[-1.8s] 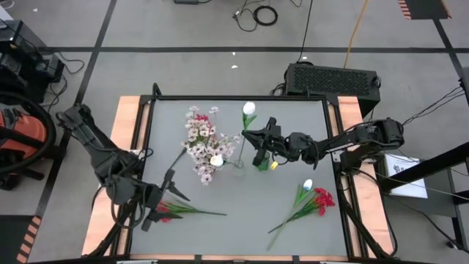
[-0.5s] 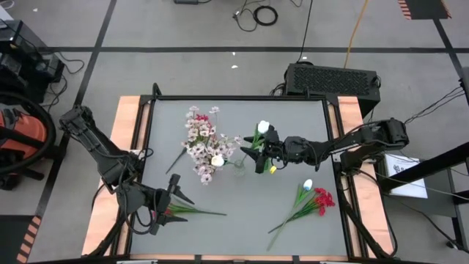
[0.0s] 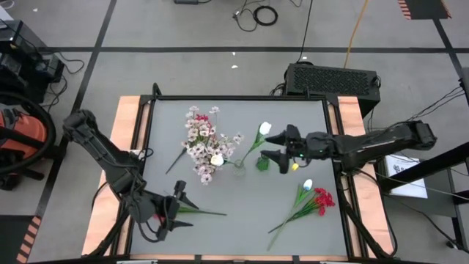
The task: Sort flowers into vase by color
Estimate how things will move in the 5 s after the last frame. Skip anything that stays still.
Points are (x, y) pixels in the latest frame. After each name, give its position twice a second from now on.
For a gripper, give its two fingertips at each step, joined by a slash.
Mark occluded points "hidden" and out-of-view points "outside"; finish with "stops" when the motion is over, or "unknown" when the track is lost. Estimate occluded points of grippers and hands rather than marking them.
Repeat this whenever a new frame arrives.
white tulip: (294, 208) (294, 208) (294, 208) (294, 209) (294, 210) (287, 212) (285, 213) stops
red flower bunch: (308, 208) (308, 208) (308, 208) (308, 208) (309, 210) (311, 220) stops
robot's left gripper: (199, 209)/(193, 225) (205, 215)/(199, 231) (207, 212)/(204, 229) (215, 223)/(213, 239) (216, 223)/(213, 239) (229, 223)/(228, 240) (245, 225)/(246, 247) (244, 213)/(247, 227) (245, 219)/(245, 221) (244, 217)/(246, 225) (245, 219)/(245, 221)
robot's right gripper: (260, 152)/(264, 140) (279, 186)/(280, 176) (290, 213)/(289, 203) (296, 214)/(293, 206) (297, 208)/(297, 207) (288, 208)/(288, 208) (283, 212)/(283, 212) stops

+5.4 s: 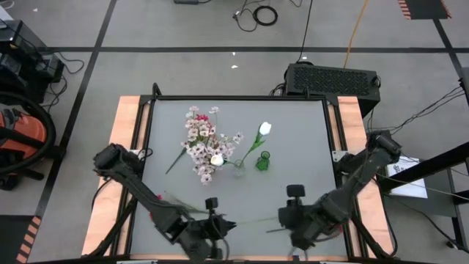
white tulip: (286, 216) (290, 218) (295, 221) (298, 221) (296, 216) (282, 199) (265, 175) (263, 168) (263, 161) (255, 161) (247, 163)
robot's left gripper: (235, 224)/(235, 225) (206, 239)/(206, 240) (213, 231)/(213, 232) (225, 226)/(225, 227) (224, 222)/(224, 223) (190, 194)/(203, 214) (209, 215)/(212, 239) (198, 216)/(200, 237) (192, 212)/(194, 231) (191, 212)/(193, 226) (192, 212)/(193, 223)
robot's right gripper: (285, 218)/(284, 211) (299, 216)/(300, 204) (265, 230)/(266, 214) (270, 230)/(267, 211) (272, 222)/(272, 221) (262, 197)/(262, 197) (245, 170)/(245, 170) (248, 168)/(248, 168) (257, 161)/(257, 161) (249, 160)/(249, 160) (243, 164)/(244, 161)

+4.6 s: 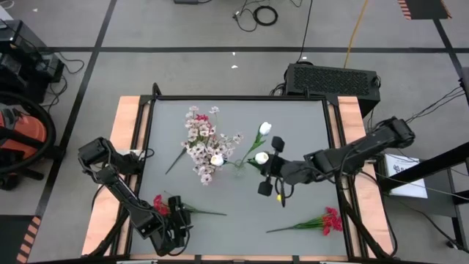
red flower bunch: (182, 209) (182, 209) (182, 206) (182, 206) (182, 206) (182, 208) (184, 212) (185, 216) (186, 217) (189, 218) (210, 223)
robot's left gripper: (191, 213)/(192, 226) (192, 212)/(192, 221) (190, 217)/(190, 217) (199, 224)/(199, 224) (189, 203)/(188, 212) (183, 206)/(183, 207) (187, 218)/(187, 219) (194, 211)/(194, 212) (195, 215)/(195, 216) (198, 212)/(198, 216) (205, 212)/(203, 228)
robot's right gripper: (248, 160)/(248, 160) (243, 165)/(244, 161) (260, 179)/(262, 167) (262, 219)/(261, 205) (260, 220)/(259, 206) (255, 219)/(255, 205) (237, 220)/(237, 207) (216, 218)/(218, 206) (214, 218)/(216, 206) (215, 216)/(215, 215) (238, 223)/(238, 223)

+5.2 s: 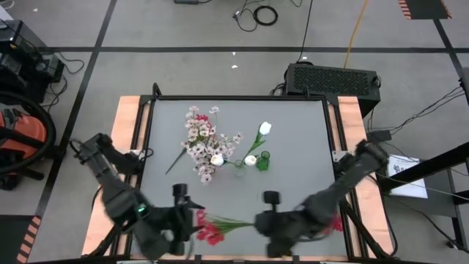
red flower bunch: (224, 227) (230, 208) (229, 205) (222, 218) (222, 216) (229, 209) (234, 204) (247, 195) (291, 164) (295, 128) (284, 128)
robot's left gripper: (204, 209)/(204, 226) (202, 204)/(207, 221) (247, 202)/(248, 222) (248, 208)/(247, 229) (247, 217)/(247, 219) (247, 211)/(246, 213) (247, 207)/(246, 209) (239, 195)/(238, 215) (207, 196)/(208, 221) (196, 197)/(200, 219) (194, 197)/(199, 218)
robot's right gripper: (254, 225)/(254, 225) (295, 203)/(295, 203) (263, 204)/(263, 203) (256, 216)/(256, 216) (254, 214)/(255, 211) (257, 216)/(257, 201) (242, 209)/(242, 197) (247, 208)/(247, 207) (285, 173)/(285, 173) (281, 139)/(281, 139) (274, 138)/(274, 138)

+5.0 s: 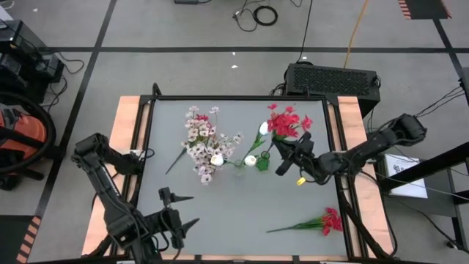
red flower bunch: (284, 128) (280, 132) (278, 138) (278, 144) stops
red flower bunch: (191, 139) (191, 139) (191, 139) (191, 139) (191, 139) (191, 139) (189, 139) (188, 139) (184, 135) (176, 112) (176, 85)
robot's left gripper: (194, 197)/(199, 218) (189, 193)/(196, 211) (184, 178)/(192, 191) (176, 167)/(184, 176) (174, 153)/(181, 161) (175, 149)/(183, 157) (180, 146)/(186, 154) (179, 151)/(183, 156) (166, 152)/(166, 152) (162, 140)/(162, 140) (159, 107)/(159, 107)
robot's right gripper: (274, 138)/(274, 138) (270, 141)/(270, 141) (266, 151)/(271, 145) (277, 158)/(282, 147) (286, 160)/(290, 148) (294, 162)/(297, 149) (298, 167)/(300, 153) (298, 167)/(300, 153) (296, 169)/(298, 155) (295, 171)/(297, 156) (289, 178)/(292, 161)

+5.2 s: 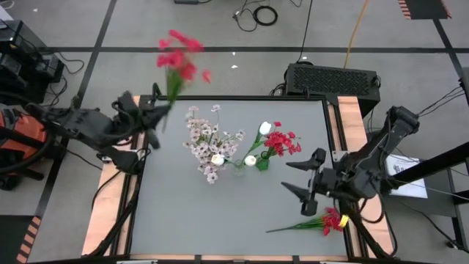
red flower bunch: (178, 73) (227, 153) (266, 216) (271, 208) (284, 192) (281, 152) (275, 148) (273, 146) (273, 145) (273, 148) (273, 151)
robot's left gripper: (172, 106)/(172, 106) (222, 189)/(222, 189) (245, 207)/(245, 207) (249, 196)/(248, 204) (219, 191)/(220, 214) (205, 198)/(205, 220) stops
robot's right gripper: (282, 182)/(286, 164) (255, 205)/(260, 182) (254, 226)/(253, 201) (254, 201)/(254, 200) (276, 183)/(276, 183) (271, 152)/(271, 152) (265, 150)/(265, 150) (264, 149)/(264, 149) (262, 150)/(264, 147) (264, 164)/(274, 152) (271, 181)/(280, 165)

